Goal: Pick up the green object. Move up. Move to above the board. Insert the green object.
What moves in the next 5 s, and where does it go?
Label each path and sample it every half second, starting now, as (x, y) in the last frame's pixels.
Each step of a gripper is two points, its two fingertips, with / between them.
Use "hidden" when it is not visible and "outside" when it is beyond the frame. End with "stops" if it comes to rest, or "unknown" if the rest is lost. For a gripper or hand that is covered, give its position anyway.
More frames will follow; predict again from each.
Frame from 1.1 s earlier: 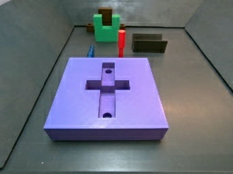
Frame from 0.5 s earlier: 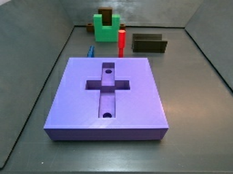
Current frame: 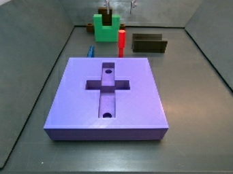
green U-shaped block: (107, 29) (107, 29) (107, 29) (107, 28) (107, 26) (107, 22) (107, 18) hidden hidden hidden hidden
gripper: (131, 13)/(109, 13) (129, 18)/(108, 17) (128, 24)/(108, 24) (122, 24)/(113, 24) (121, 25)/(112, 25) (120, 25)/(111, 25) (121, 13)/(111, 13) outside outside outside outside

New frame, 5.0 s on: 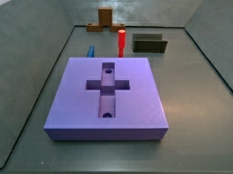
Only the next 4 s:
green U-shaped block: hidden hidden (114, 42) (116, 58) (115, 62) (114, 62) (107, 64) (107, 68) (107, 75)
gripper: outside outside (143, 32)/(123, 32) (143, 53)/(124, 53) (143, 55)/(124, 55) (141, 57)/(123, 57) (134, 59)/(116, 58) (133, 62)/(116, 62) (131, 69)/(114, 69)

